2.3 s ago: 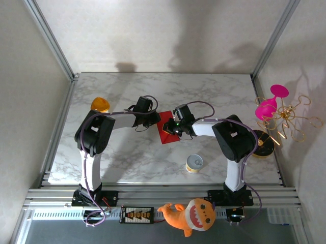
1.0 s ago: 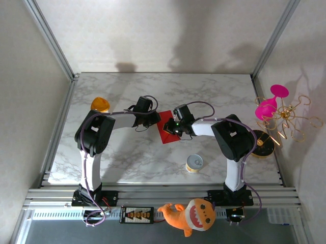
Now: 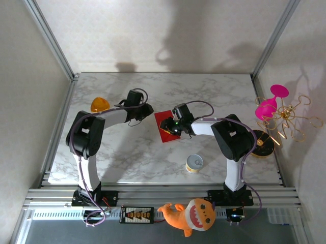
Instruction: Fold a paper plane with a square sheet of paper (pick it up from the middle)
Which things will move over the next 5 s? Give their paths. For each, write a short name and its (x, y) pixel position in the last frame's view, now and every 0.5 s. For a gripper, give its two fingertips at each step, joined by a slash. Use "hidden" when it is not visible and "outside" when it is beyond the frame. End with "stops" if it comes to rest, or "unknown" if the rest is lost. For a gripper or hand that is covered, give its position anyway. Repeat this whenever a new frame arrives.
robot's left gripper: (149, 113)/(152, 111) (151, 119)/(154, 117) (162, 124)/(162, 123) (162, 126)/(162, 126) (161, 127)/(161, 127) (162, 126)/(162, 126) (163, 126)/(163, 126) (162, 125)/(162, 125) (165, 129)/(166, 129) (165, 133)/(165, 132) (164, 135)/(164, 135)
robot's right gripper: (161, 128)/(165, 130) (161, 127)/(165, 130) (164, 130)/(164, 130) (164, 130)/(164, 130) (165, 128)/(165, 128) (167, 125)/(167, 125) (168, 128)/(169, 128) (169, 130)/(169, 130) stops

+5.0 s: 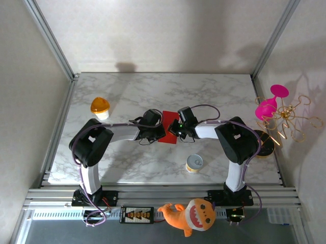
robot's right gripper: (169, 131)/(169, 131) (169, 131)/(169, 131) (168, 131)/(168, 131) (173, 130)/(173, 130) (178, 124)/(178, 124) (171, 130)/(172, 130) stops

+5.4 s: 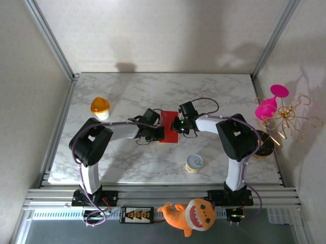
robot's left gripper: (163, 138)/(163, 138) (158, 141)/(158, 141) (167, 134)/(167, 134) (163, 137)/(163, 137) (155, 141)/(155, 141) (163, 131)/(163, 131) (163, 126)/(163, 126) stops
robot's right gripper: (172, 129)/(172, 129) (172, 129)/(172, 129) (172, 129)/(172, 129) (172, 129)/(172, 129) (171, 128)/(172, 128) (170, 128)/(171, 128) (170, 122)/(173, 123) (174, 126)/(178, 129) (173, 126)/(178, 129) (173, 127)/(176, 130) (174, 124)/(178, 127)

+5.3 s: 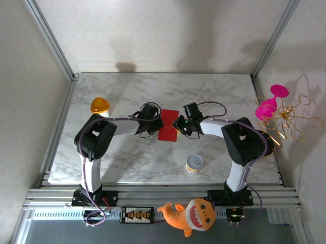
red folded paper: (169, 125) (169, 125) (169, 125) (169, 125) (171, 122) (168, 116) (161, 111) (163, 110) (154, 108) (141, 108) (138, 116)
robot's left gripper: (162, 125)/(162, 125) (162, 125)/(162, 125) (162, 125)/(162, 125) (162, 125)/(162, 125) (155, 121)/(158, 119) (151, 123)/(158, 113) (159, 120)/(163, 112) (160, 116)/(161, 114) (156, 114)/(156, 114) (139, 110)/(139, 109) (143, 122)/(148, 122)
robot's right gripper: (174, 126)/(176, 128) (173, 127)/(175, 129) (171, 125)/(174, 127) (170, 125)/(172, 127) (174, 125)/(174, 125) (169, 114)/(169, 114) (166, 111)/(166, 111) (167, 111)/(167, 111) (176, 108)/(181, 112) (186, 105)/(197, 110) (190, 107)/(201, 113)

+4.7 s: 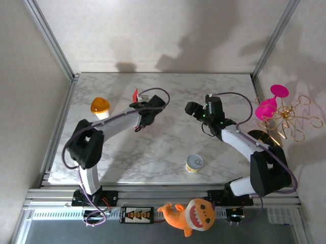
red folded paper: (137, 109) (139, 121) (143, 123) (149, 124) (154, 124) (160, 124) stops
robot's left gripper: (138, 114)/(138, 114) (148, 125)/(156, 125) (126, 114)/(139, 105) (110, 118)/(124, 106) (114, 120)/(127, 109) (125, 125)/(136, 115) (138, 133)/(147, 124) (148, 137)/(152, 133) (152, 138)/(155, 135) (154, 138)/(157, 135) (156, 134)/(159, 132)
robot's right gripper: (188, 107)/(199, 112) (190, 107)/(200, 113) (162, 120)/(167, 122) (138, 130)/(141, 130) (150, 134)/(154, 134) (161, 128)/(164, 128) (162, 131)/(166, 132) (163, 133)/(167, 135) stops

